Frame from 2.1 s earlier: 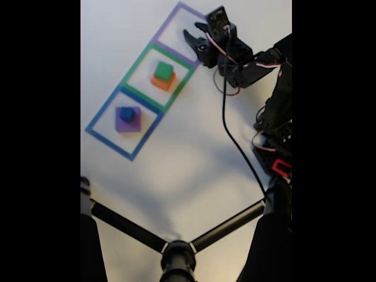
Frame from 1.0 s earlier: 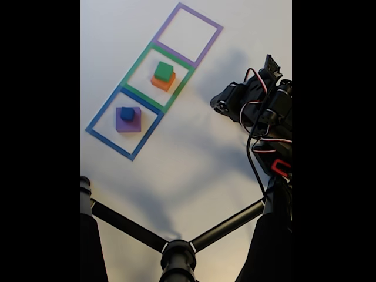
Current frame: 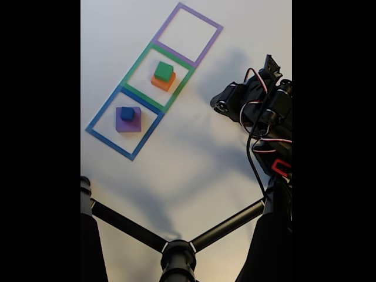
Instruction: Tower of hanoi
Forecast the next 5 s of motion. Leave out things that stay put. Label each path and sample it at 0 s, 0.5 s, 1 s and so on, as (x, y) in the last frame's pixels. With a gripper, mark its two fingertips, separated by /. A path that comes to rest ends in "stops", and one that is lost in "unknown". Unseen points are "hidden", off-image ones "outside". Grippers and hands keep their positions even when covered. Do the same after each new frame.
black robot gripper: (211, 104)/(213, 100) (209, 104)/(211, 100) (205, 70)/(207, 68) (200, 53)/(203, 51) (218, 51)/(222, 45) (198, 61)/(217, 44) (173, 63)/(200, 35) (167, 64)/(194, 34) (169, 72)/(195, 44) (168, 80)/(193, 52) (161, 80)/(184, 51)

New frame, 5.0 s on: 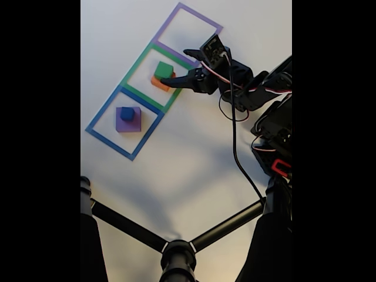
green cube: (164, 72) (164, 72) (164, 72) (165, 68) (166, 66) (168, 64) (169, 63) (163, 58) (180, 29) (196, 16) (211, 6)
black robot gripper: (161, 80)/(184, 51) (157, 84)/(180, 54) (157, 80)/(177, 55) (158, 75)/(175, 55) (160, 74)/(174, 58) (163, 72)/(175, 58) (163, 72)/(176, 57) (157, 66)/(170, 52) (174, 38)/(188, 24) (189, 26)/(203, 13) (203, 17)/(218, 5)

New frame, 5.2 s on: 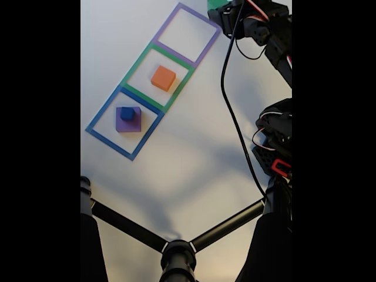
green cube: (217, 2) (209, 8) (206, 20) (202, 26) (198, 27) (197, 30) stops
black robot gripper: (209, 13)/(224, 2) (201, 16)/(217, 6) (198, 25)/(214, 17) (194, 31)/(210, 23) (190, 32)/(206, 24) (186, 34)/(204, 25) (178, 33)/(199, 21) (179, 22)/(196, 11) (204, 24)/(212, 15) (210, 45)/(217, 36) (190, 70)/(198, 49)

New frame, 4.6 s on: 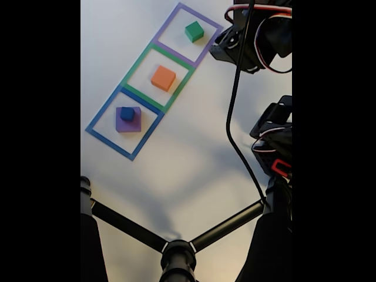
black robot gripper: (210, 50)/(217, 41) (185, 75)/(194, 51) (159, 99)/(170, 61) (141, 116)/(153, 69) (135, 121)/(146, 76) (130, 126)/(139, 82) (125, 133)/(131, 89) (124, 140)/(129, 96) (121, 141)/(126, 101) (121, 131)/(126, 102) (122, 122)/(127, 103)

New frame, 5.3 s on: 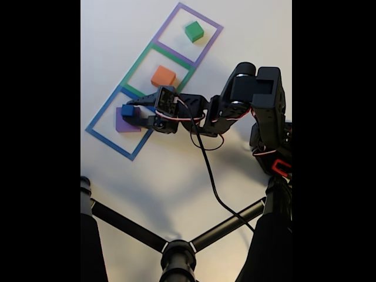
small blue cube: (128, 111) (127, 109) (123, 90) (144, 29) hidden hidden hidden (211, 13) (206, 15) (203, 17) (199, 19)
black robot gripper: (123, 118)/(127, 103) (122, 116)/(126, 102) (119, 99)/(125, 83) (138, 40)/(151, 22) (206, 5)/(220, 2) (215, 1)/(229, 0) (210, 8)/(223, 3) (204, 17)/(218, 9) (199, 18)/(212, 11) (195, 20)/(209, 13) (192, 22)/(205, 15)

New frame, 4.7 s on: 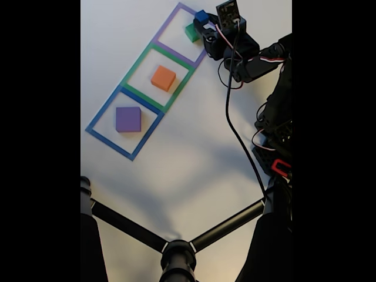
small blue cube: (201, 18) (198, 20) (196, 23) stops
black robot gripper: (194, 21)/(207, 14) (191, 23)/(204, 16) (188, 26)/(202, 18) (188, 21)/(202, 15) (188, 12)/(202, 8) (189, 2)/(203, 1) (207, 21)/(217, 16) (209, 45)/(222, 30) (180, 66)/(206, 37) (168, 76)/(196, 42) (162, 83)/(187, 47)

